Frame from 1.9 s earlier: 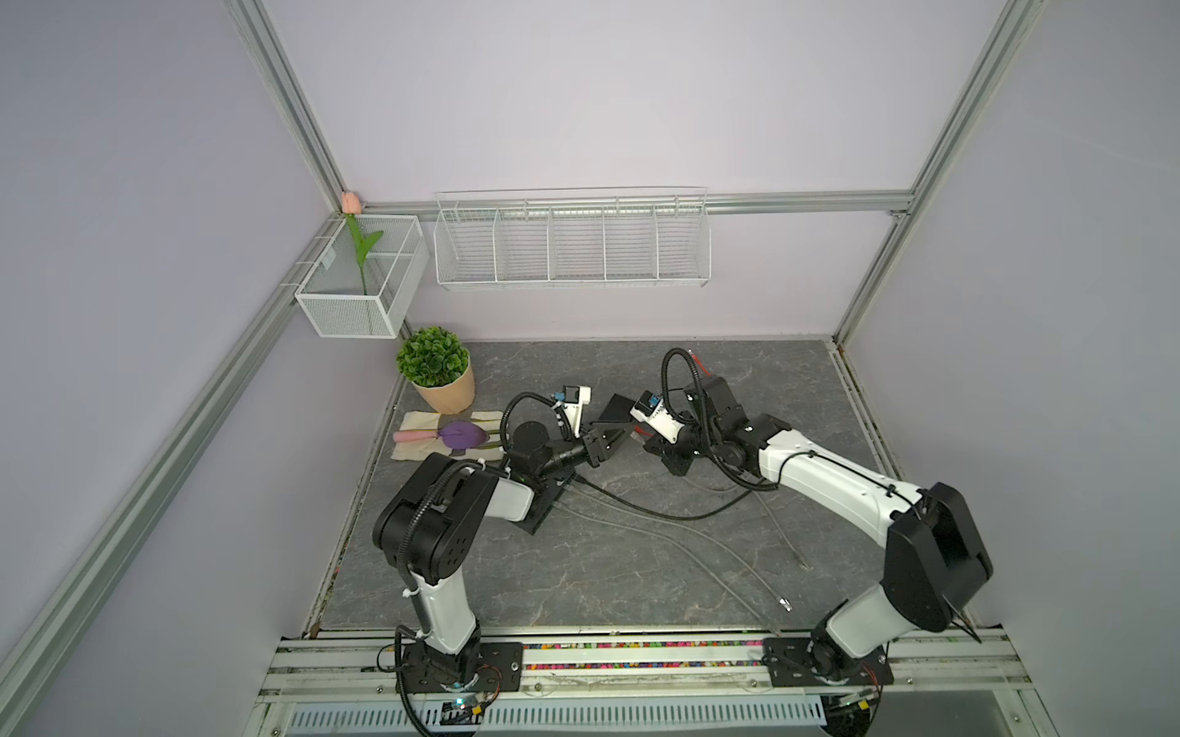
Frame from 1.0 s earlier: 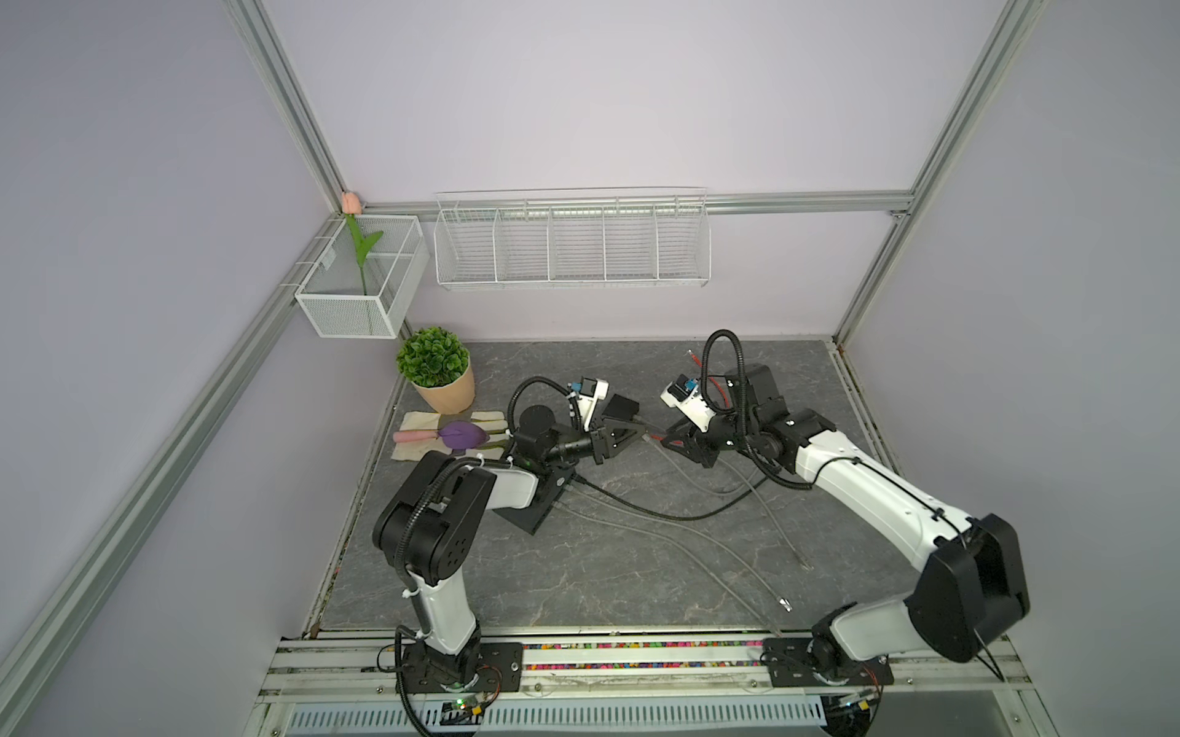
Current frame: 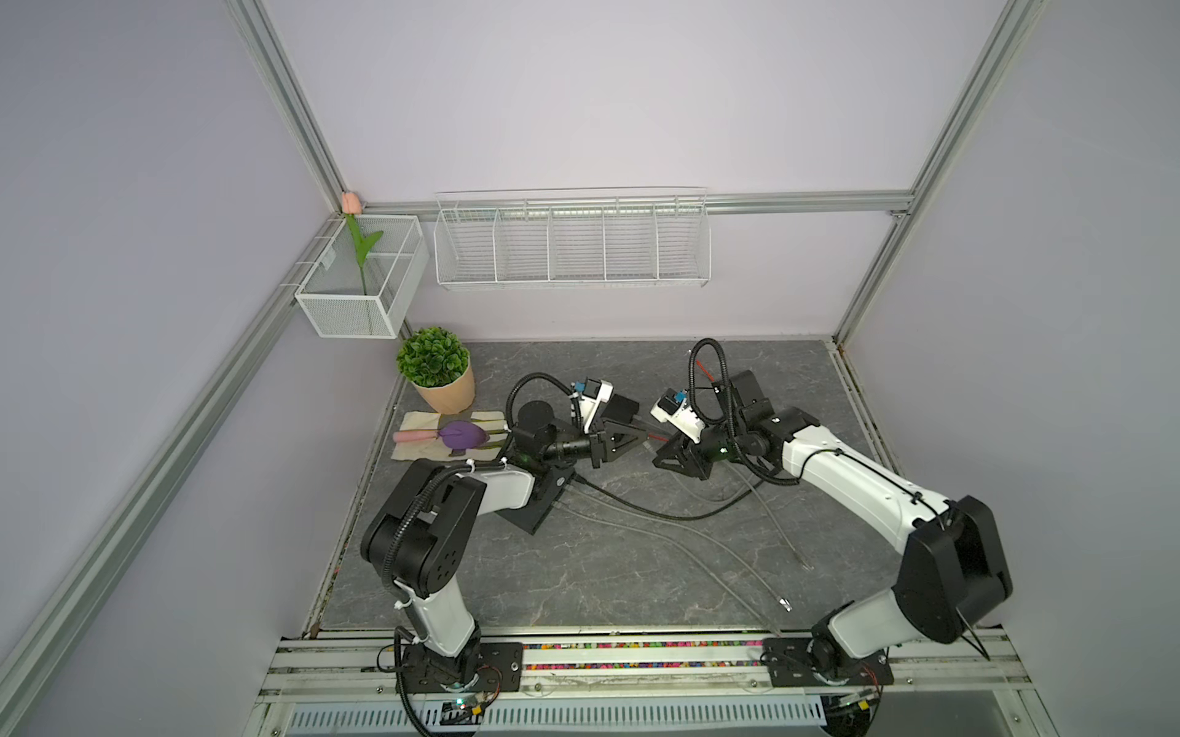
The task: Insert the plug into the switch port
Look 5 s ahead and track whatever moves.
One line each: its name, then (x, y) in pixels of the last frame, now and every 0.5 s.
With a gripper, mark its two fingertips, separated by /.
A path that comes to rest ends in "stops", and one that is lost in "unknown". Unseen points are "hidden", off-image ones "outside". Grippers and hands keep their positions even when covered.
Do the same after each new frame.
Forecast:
left gripper: (645, 429)/(642, 440) (644, 428)/(640, 442) (609, 403)/(605, 424) (602, 397)/(598, 415) (597, 407)/(593, 425) stops
right gripper: (655, 455)/(655, 464) (653, 455)/(653, 463) (651, 444)/(655, 451) (650, 429)/(655, 437) (641, 429)/(645, 437) (637, 435)/(641, 443) (632, 439)/(635, 446) stops

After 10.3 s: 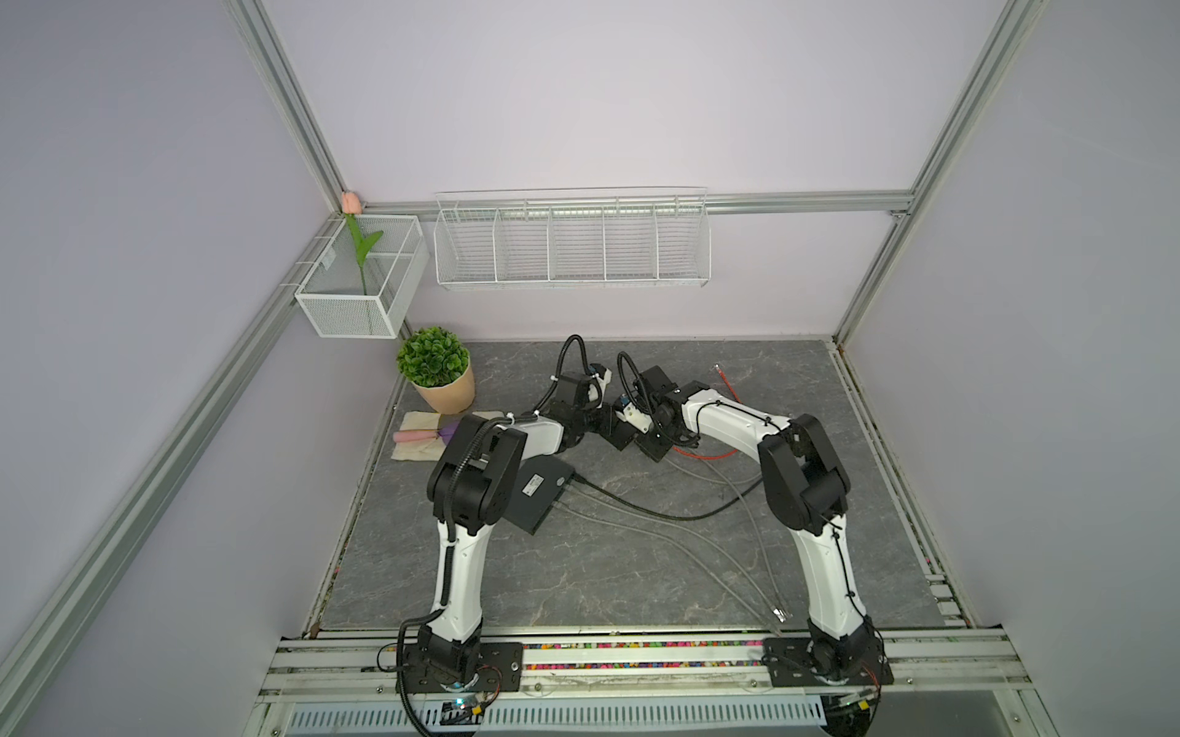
small black network switch: (623, 424) (623, 424) (625, 426) (625, 427) (625, 430) (624, 431) (619, 428) (606, 429) (600, 425) stops
red ethernet cable: (710, 426) (710, 426) (710, 427) (711, 427) (713, 426) (712, 426) (707, 427) (699, 412) (681, 399) (669, 392) (667, 391)
left gripper: (619, 409)/(610, 431) (619, 409)/(610, 431) (619, 411)/(610, 433) (619, 412)/(610, 435) (618, 414)/(607, 436) (615, 415)/(605, 437) (610, 415)/(602, 437) (596, 419)/(592, 441) (583, 423)/(581, 444) (582, 439)/(579, 463) (585, 453)/(578, 483)
right gripper: (634, 439)/(638, 446) (634, 439)/(638, 446) (636, 439)/(640, 446) (636, 440)/(640, 447) (636, 442)/(640, 449) (635, 441)/(638, 448) (628, 439)/(632, 446) (620, 434)/(624, 442) (625, 431)/(630, 440) (634, 489)/(640, 499) (651, 563)/(661, 577)

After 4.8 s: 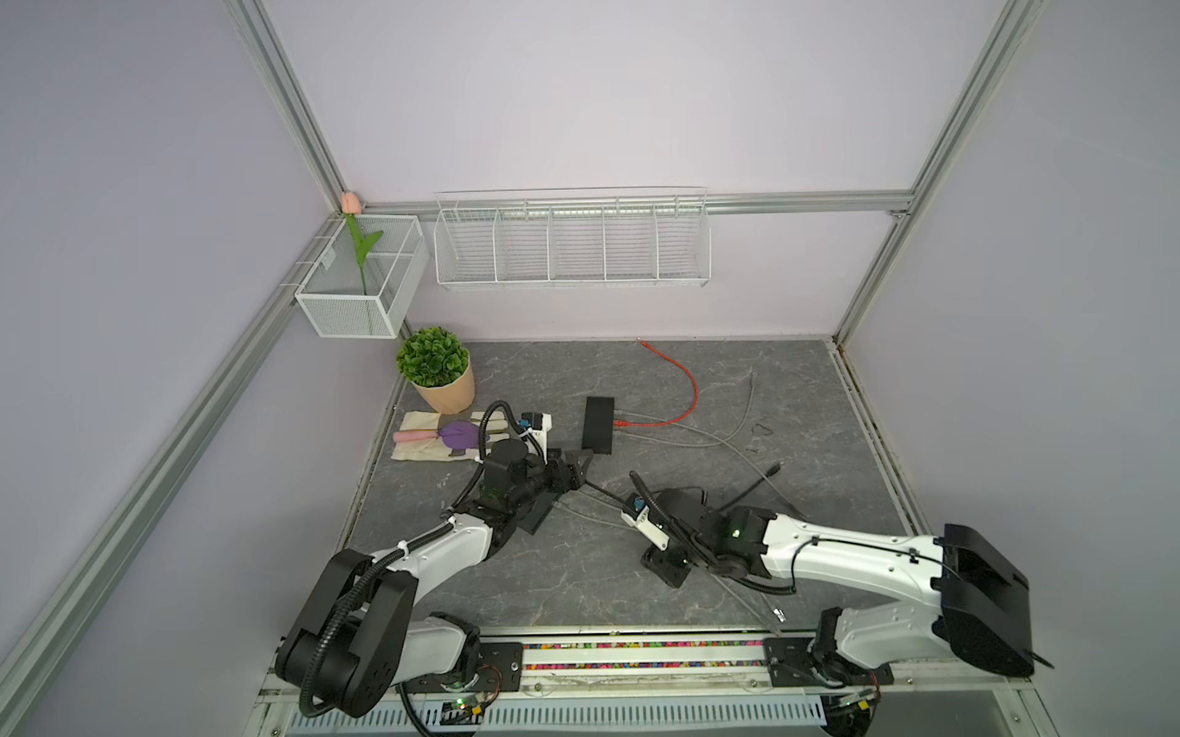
black ethernet cable: (678, 499) (678, 499) (678, 485) (669, 464) (663, 456) (668, 467) stops
grey ethernet cable: (684, 540) (684, 538) (690, 509) (686, 478) (683, 470) (691, 487) (690, 493) (689, 499) stops
grey ethernet cable: (671, 551) (671, 549) (676, 517) (672, 486) (669, 478) (677, 494) (677, 500) (677, 506) stops
left gripper: (590, 455)/(583, 483) (581, 452)/(573, 483) (581, 452)/(574, 483) (579, 438)/(574, 469) (568, 416)/(564, 447) (562, 403)/(560, 435) (546, 392)/(549, 426) (529, 380)/(537, 417) (516, 379)/(527, 418) (511, 400)/(522, 438) (508, 420)/(519, 457)
right gripper: (642, 556)/(649, 567) (661, 566)/(674, 583) (679, 516)/(688, 533) (681, 472)/(688, 488) (675, 444)/(683, 462) (676, 425)/(686, 448) (680, 403)/(691, 428) (683, 380)/(696, 408) (694, 375)/(706, 405) (718, 405)/(726, 437) (744, 434)/(746, 467)

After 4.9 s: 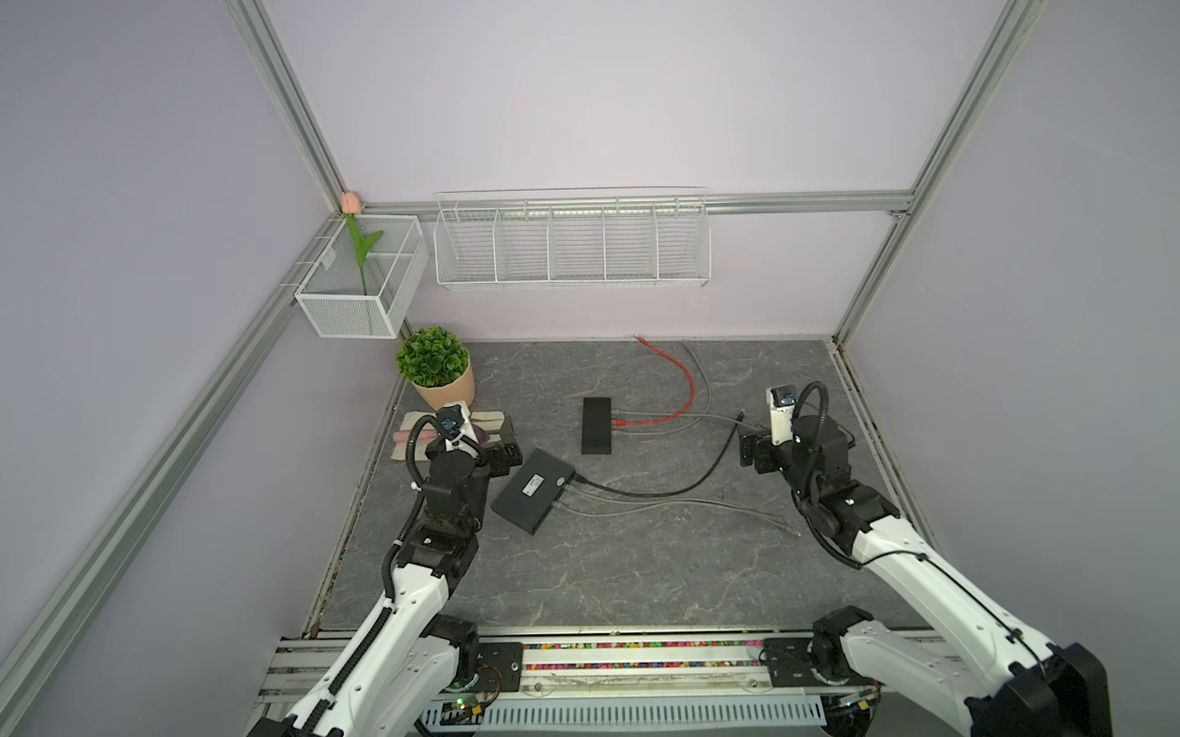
left gripper: (507, 418)/(518, 455) (510, 432)/(521, 469) (505, 447)/(516, 486) (497, 453)/(499, 496) (492, 462)/(470, 491) (494, 474)/(447, 475) stops
right gripper: (739, 431)/(743, 464) (769, 449)/(768, 482) (776, 466)/(773, 503) (783, 476)/(777, 512) (784, 483)/(778, 518) (776, 488)/(773, 521) (768, 485)/(771, 520) (771, 479)/(771, 515) (766, 476)/(766, 511) (764, 473)/(763, 508) (761, 469)/(759, 504)

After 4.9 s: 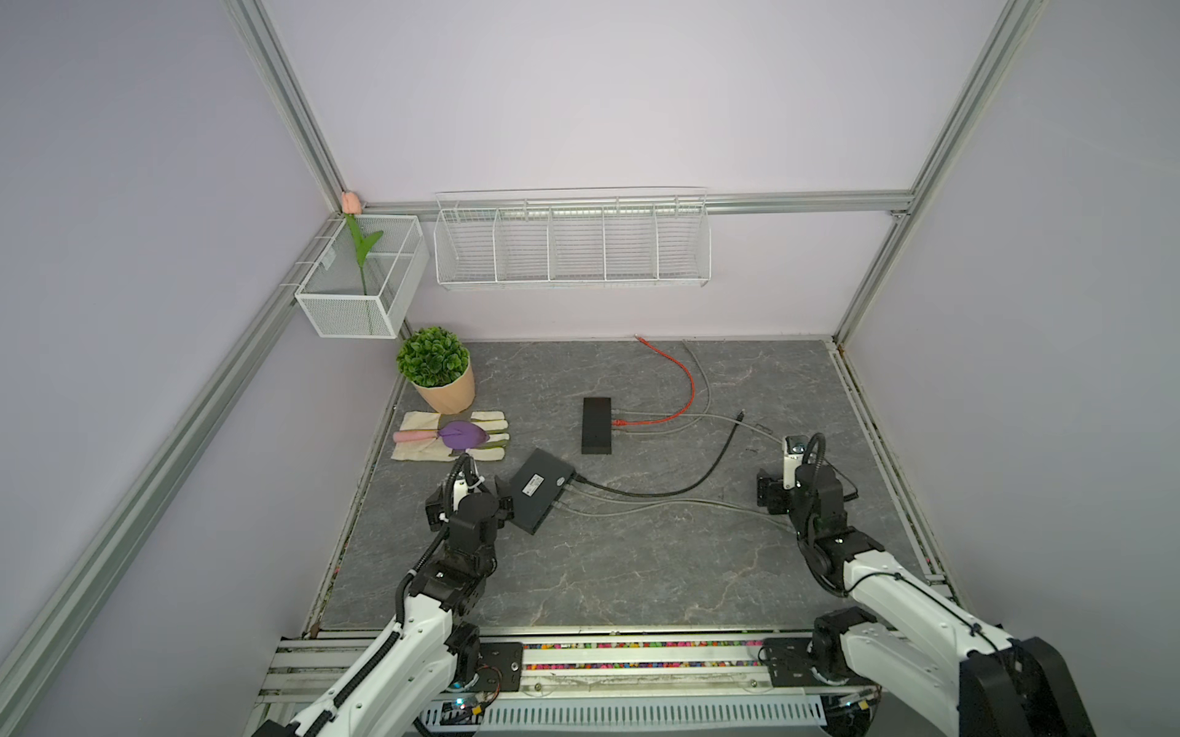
left gripper: (498, 474)/(444, 481) (498, 467)/(440, 477) (497, 461)/(436, 473) (493, 453)/(434, 469) (486, 448)/(429, 465) (479, 451)/(425, 470) (475, 453)/(420, 473) (470, 455)/(415, 477) (461, 459)/(406, 483) (448, 453)/(398, 485) (463, 459)/(407, 483)
right gripper: (761, 470)/(760, 505) (760, 465)/(759, 500) (760, 459)/(758, 494) (761, 451)/(756, 486) (761, 450)/(756, 485) stops

